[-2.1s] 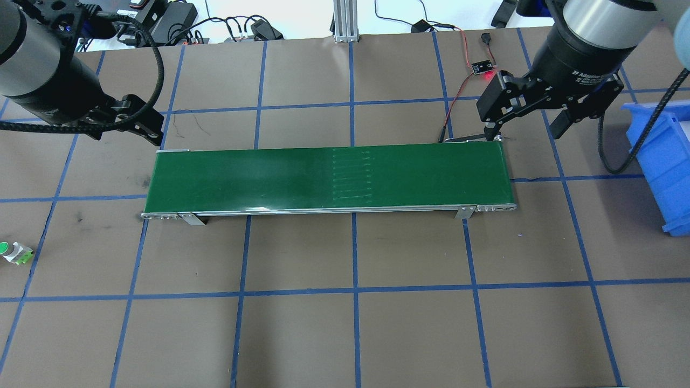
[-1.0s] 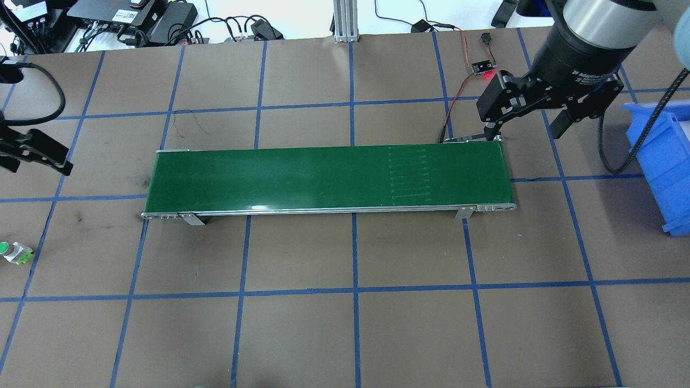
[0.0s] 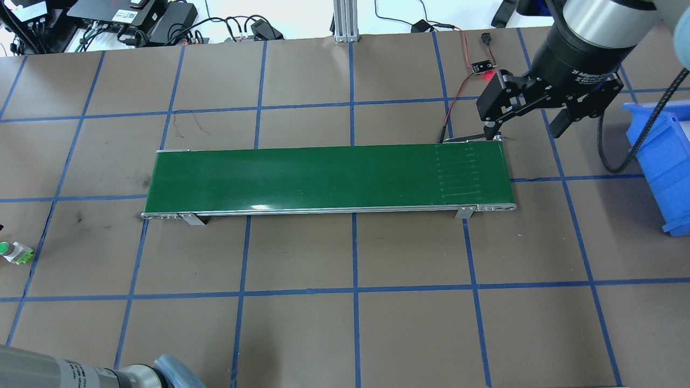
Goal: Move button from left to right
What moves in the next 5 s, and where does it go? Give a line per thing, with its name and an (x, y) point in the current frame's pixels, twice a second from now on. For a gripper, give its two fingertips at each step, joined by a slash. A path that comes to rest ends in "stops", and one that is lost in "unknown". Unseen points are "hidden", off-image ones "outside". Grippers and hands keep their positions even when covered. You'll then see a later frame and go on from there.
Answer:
green-capped push button: (16, 252) (16, 252) (16, 252) (16, 252) (16, 252) (17, 253) (13, 250) (9, 232) (45, 196) (100, 172) (134, 167)
robot's left gripper: outside outside/(3, 241) outside/(13, 250) (1, 238)/(21, 255) (6, 249)/(22, 264) (17, 258)/(17, 258) (10, 253)/(10, 253) outside (39, 196)/(39, 196) (108, 173)/(108, 173) (141, 165)/(141, 165)

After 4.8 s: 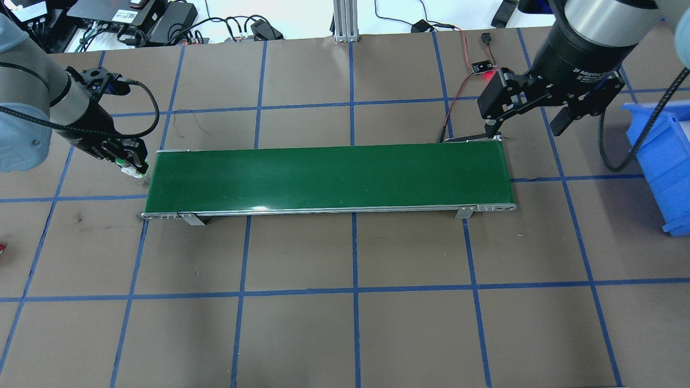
green-capped push button: (129, 167) (143, 166) (152, 166) (156, 168) (166, 171) (190, 170) (217, 168) (243, 167) (269, 166) (296, 166) (322, 165)
robot's left gripper: (136, 168)/(136, 168) (150, 163)/(150, 163) (156, 168)/(156, 168) (155, 169)/(161, 170) (140, 165)/(175, 169) (171, 159)/(210, 161) (159, 169)/(206, 170) (131, 164)/(183, 167) stops
robot's right gripper: (490, 131)/(552, 131) (490, 131)/(552, 131) (490, 131)/(552, 131) (490, 129)/(552, 128) (490, 128)/(552, 128) (490, 128)/(552, 127) (485, 118)/(545, 117) (446, 119)/(495, 114) (426, 149)/(467, 143) (417, 153)/(457, 150) (401, 150)/(441, 153)

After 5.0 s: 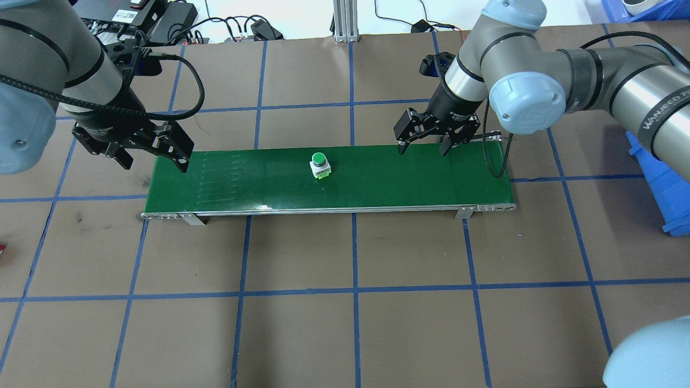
green-capped push button: (320, 165) (345, 165) (367, 164) (390, 164) (413, 163) (439, 162) (465, 149) (584, 125) hidden hidden hidden
robot's left gripper: (131, 165)/(183, 168) (131, 164)/(183, 168) (130, 162)/(183, 166) (130, 161)/(182, 165) (129, 158)/(182, 161) (126, 151)/(179, 154) (120, 147)/(174, 151) (122, 150)/(176, 154) (117, 145)/(172, 149) (103, 142)/(162, 147) (109, 143)/(167, 147)
robot's right gripper: (401, 150)/(441, 153) (398, 148)/(437, 151) (389, 145)/(428, 151) (389, 153)/(428, 158) (401, 162)/(435, 163) (440, 166)/(441, 166) (464, 149)/(464, 149) (566, 117)/(566, 117) outside outside outside

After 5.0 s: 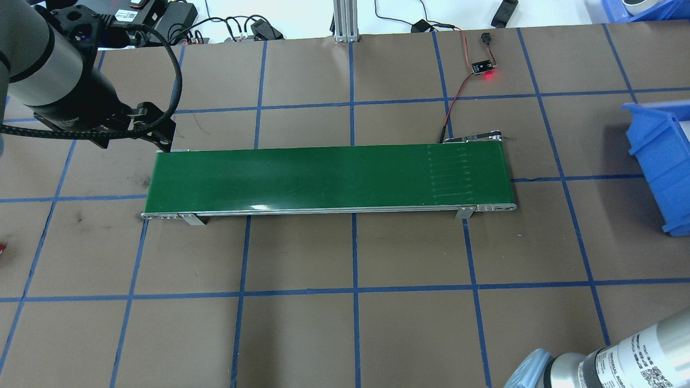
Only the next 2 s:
robot's right gripper: outside outside (689, 99)/outside (555, 91)/(615, 74) (466, 120)/(531, 110)

